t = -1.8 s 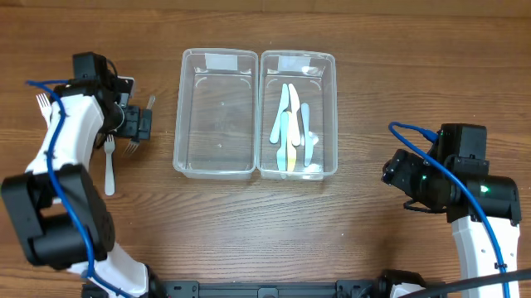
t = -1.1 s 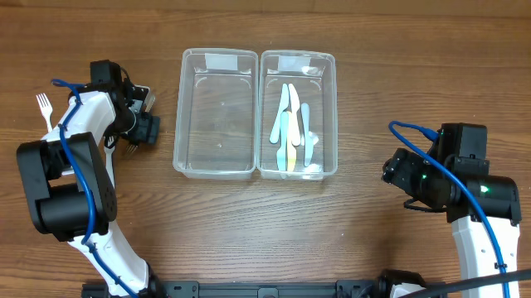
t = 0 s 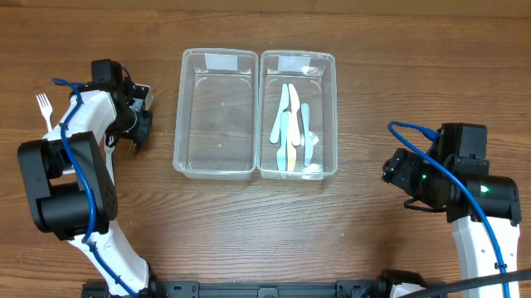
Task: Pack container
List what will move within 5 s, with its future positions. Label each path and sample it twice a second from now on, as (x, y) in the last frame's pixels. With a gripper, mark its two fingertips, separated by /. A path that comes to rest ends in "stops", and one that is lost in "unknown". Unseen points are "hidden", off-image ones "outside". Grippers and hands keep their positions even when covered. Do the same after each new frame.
small metal fork: (143, 126) (133, 87) (222, 101) (224, 125) (224, 135) stops
pale blue plastic fork: (109, 164) (109, 164) (109, 164) (109, 164) (109, 164) (109, 164) (109, 164) (109, 164) (111, 160) (114, 154) (117, 148)
robot's left gripper: (141, 132)/(141, 132) (132, 96)/(132, 96) (221, 101)/(221, 101) (217, 125)/(231, 127) (149, 96)/(183, 97) (77, 133)/(114, 121) (84, 153)/(122, 141) (106, 159)/(140, 152) (112, 159)/(136, 154) (122, 158)/(127, 157) (127, 160)/(129, 159)

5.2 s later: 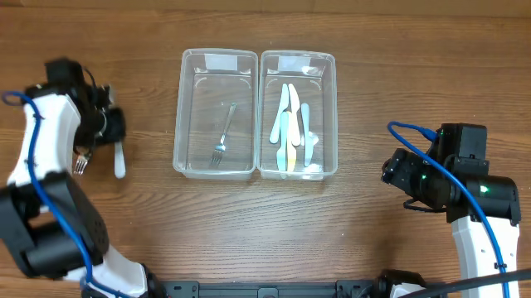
pale blue plastic fork: (118, 146) (181, 114) (214, 125) (212, 132) stops
wide-handled metal fork: (95, 144) (95, 144) (95, 144) (95, 144) (95, 144) (95, 144) (95, 144) (95, 144) (95, 140) (95, 135) (128, 110)
robot's left gripper: (121, 141)/(123, 140) (199, 95)/(201, 95) (217, 121)/(225, 123) (188, 92)/(210, 96) (51, 103)/(85, 96) (65, 137)/(102, 136) (70, 149)/(105, 149) (81, 156)/(111, 156) (91, 159)/(103, 159) (93, 159)/(100, 159) (97, 96)/(107, 96)

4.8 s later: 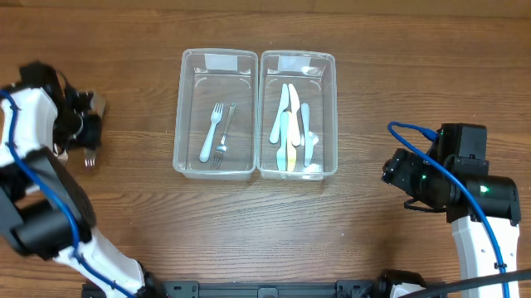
wide-handled metal fork: (95, 132) (178, 76) (220, 102) (233, 122) stops
robot's left gripper: (92, 144)/(100, 144) (170, 89)/(180, 90) (225, 128)/(233, 130) (209, 109)/(234, 118) (52, 80)/(97, 75) (30, 130)/(69, 120) (59, 140)/(92, 134) (63, 148)/(94, 142) (73, 147)/(84, 145) (68, 148)/(78, 147) (71, 144)/(79, 143)

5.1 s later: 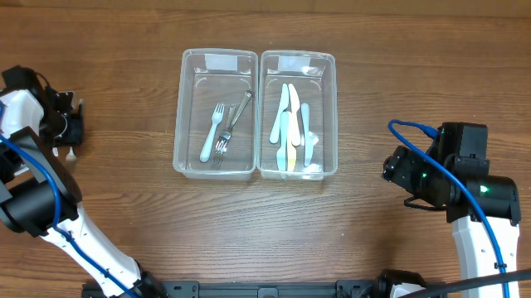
slim dark metal fork: (75, 137) (80, 136) (84, 138) (113, 78) (203, 103) (220, 126) (219, 130) stops
robot's left gripper: (74, 142)/(81, 141) (81, 141)/(83, 140) (87, 144)/(87, 144) (115, 72)/(115, 72) (210, 107)/(210, 107) (208, 114)/(229, 119) (95, 58)/(138, 58) outside/(23, 91) (35, 134)/(64, 121) (35, 130)/(64, 118) (50, 123)/(59, 120)

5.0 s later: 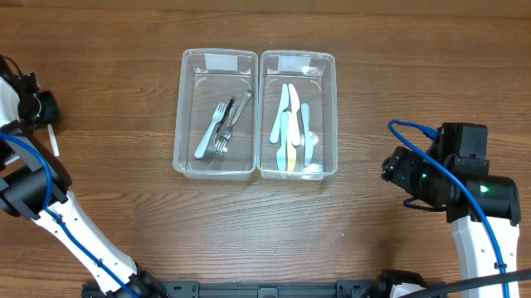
white plastic fork: (48, 123) (52, 123) (59, 103) (175, 66) (219, 108) (225, 114) stops
robot's left gripper: (50, 123)/(59, 120) (56, 122)/(56, 122) (59, 90)/(59, 90) (186, 56)/(186, 56) (226, 96)/(229, 97) (222, 94)/(232, 97) (162, 16)/(216, 29) (112, 38)/(169, 40) (92, 117)/(150, 112) (88, 175)/(144, 168) (90, 190)/(145, 185)
robot's right gripper: (385, 164)/(414, 180) (385, 164)/(414, 180) (386, 158)/(415, 173) (381, 158)/(410, 174) (379, 160)/(407, 175) (379, 155)/(409, 171) (399, 79)/(439, 95) (398, 89)/(447, 96) (377, 177)/(427, 179) (385, 195)/(433, 201) (386, 194)/(433, 201)

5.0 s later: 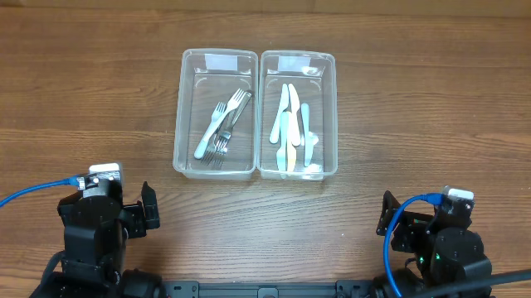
robot's left gripper: (90, 190)/(145, 185) (90, 191)/(145, 185) (90, 191)/(145, 185) (90, 191)/(145, 185) (90, 191)/(145, 185) (90, 191)/(145, 185) (101, 185)/(153, 181) (121, 160)/(169, 162) (131, 162)/(178, 168) (136, 161)/(182, 169) (136, 161)/(182, 169)
robot's right gripper: (386, 194)/(433, 201) (402, 195)/(448, 207) (388, 160)/(433, 164) (377, 162)/(420, 166) stops

